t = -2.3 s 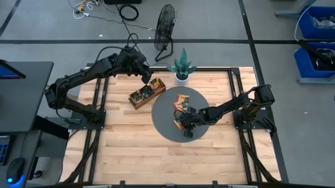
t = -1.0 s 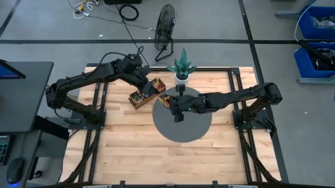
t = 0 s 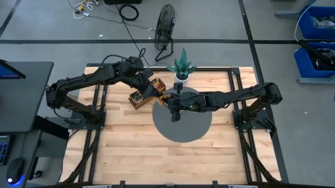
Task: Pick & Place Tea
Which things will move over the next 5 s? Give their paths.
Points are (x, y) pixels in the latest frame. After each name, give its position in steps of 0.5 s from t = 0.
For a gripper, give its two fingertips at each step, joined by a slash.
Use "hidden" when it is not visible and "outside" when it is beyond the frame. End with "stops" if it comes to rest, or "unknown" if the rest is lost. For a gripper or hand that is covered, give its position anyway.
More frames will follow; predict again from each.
orange tea packet: (163, 99) (162, 98) (158, 95) (149, 92) (151, 90) (154, 88) stops
robot's left gripper: (159, 93)/(160, 95) (160, 93)/(160, 93) (159, 88)/(159, 88) (156, 79)/(156, 79) (156, 79)/(156, 79) (156, 81)/(156, 81) (156, 81)/(156, 81) (156, 83)/(156, 83) (156, 82)/(157, 82) (155, 81)/(156, 82) (153, 80)/(156, 83)
robot's right gripper: (162, 99)/(162, 99) (162, 98)/(162, 98) (165, 103)/(165, 99) (170, 102)/(171, 96) stops

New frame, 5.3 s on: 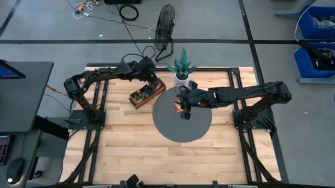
orange tea packet: (180, 107) (180, 107) hidden hidden hidden hidden (177, 104) (176, 103) (176, 102) (176, 101) (176, 99)
robot's left gripper: (152, 75)/(156, 79) (151, 69)/(155, 73) (153, 76)/(158, 81) (152, 78)/(157, 82) (152, 78)/(156, 82) (152, 78)/(156, 82) (153, 80)/(157, 84) (161, 90)/(164, 90) (170, 101)/(173, 100) (174, 103)/(177, 103) (175, 100)/(176, 100)
robot's right gripper: (174, 102)/(176, 96) (183, 110)/(185, 105) (179, 114)/(180, 105) (176, 114)/(177, 106) (177, 111)/(178, 107) (177, 109)/(177, 109) (177, 108)/(177, 108) (175, 113)/(175, 113) (174, 110)/(174, 110) stops

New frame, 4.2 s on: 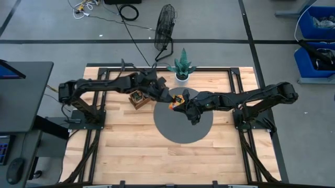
orange tea packet: (176, 102) (176, 100) (176, 98) (177, 94) (177, 89) (178, 84) (178, 83) (177, 89) (176, 93) stops
robot's left gripper: (172, 102)/(175, 102) (175, 101)/(176, 101) (176, 97)/(176, 97) (175, 83)/(175, 83) (175, 79)/(175, 79) (176, 80)/(176, 80) (175, 80)/(175, 81) (165, 75)/(166, 78) (171, 86)/(171, 91) (174, 89)/(174, 92) (173, 91)/(173, 91)
robot's right gripper: (174, 110)/(174, 110) (174, 110)/(174, 110) (174, 108)/(174, 106) (183, 94)/(185, 86) (183, 90)/(183, 83) (180, 88)/(180, 85) (180, 86)/(180, 86) (179, 92)/(179, 92) (179, 97)/(179, 97) stops

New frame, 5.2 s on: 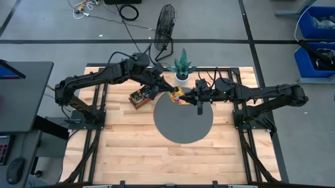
orange tea packet: (176, 94) (166, 87) (157, 85) stops
robot's left gripper: (173, 90)/(173, 90) (162, 82)/(162, 82) (157, 81)/(157, 81) (154, 82)/(154, 82) (155, 83)/(155, 83) (155, 84)/(155, 84) (153, 82)/(155, 84) (153, 78)/(157, 83) (155, 70)/(160, 75) (157, 73)/(161, 78) (157, 74)/(162, 79)
robot's right gripper: (179, 97)/(179, 96) (179, 101)/(180, 94) (179, 98)/(180, 92) (179, 98)/(180, 92) (179, 98)/(180, 92) (179, 98)/(181, 92) (179, 99)/(181, 93) (179, 99)/(181, 93) (183, 102)/(185, 95) (186, 102)/(191, 98) (185, 102)/(190, 100)

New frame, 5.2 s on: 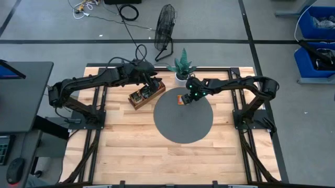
robot's left gripper: (157, 74)/(162, 79) (157, 74)/(162, 79) (158, 73)/(162, 78) (158, 73)/(162, 78) (158, 74)/(162, 79) (162, 83)/(165, 89) stops
robot's right gripper: (185, 101)/(190, 99) (184, 100)/(190, 98) (185, 101)/(190, 99) (188, 99)/(188, 99) (187, 95)/(187, 95) (184, 97)/(184, 97) (182, 107)/(185, 101) (184, 105)/(189, 99) (184, 107)/(188, 101) (186, 104)/(186, 104) (186, 99)/(186, 99)

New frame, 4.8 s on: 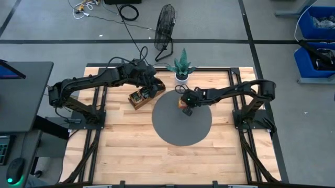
orange tea packet: (184, 104) (178, 99) (174, 94) (173, 93) (173, 93) (176, 89) (181, 81) (181, 80) (180, 85) (177, 92) (177, 94)
robot's left gripper: (162, 83)/(165, 88) (162, 85)/(165, 88) (168, 85)/(171, 87) (171, 89)/(174, 91) (173, 90)/(173, 91) (176, 86)/(176, 86) (179, 79)/(179, 79) (180, 77)/(180, 78) (176, 74)/(176, 76) (173, 86)/(172, 89) (173, 89)/(172, 92)
robot's right gripper: (187, 102)/(187, 102) (183, 96)/(183, 96) (178, 92)/(178, 92) (177, 93)/(177, 93) (177, 93)/(177, 93) (181, 94)/(184, 88) (181, 88)/(183, 81) (181, 84)/(181, 84) (181, 88)/(181, 88) (179, 96)/(179, 96) (179, 98)/(179, 98)

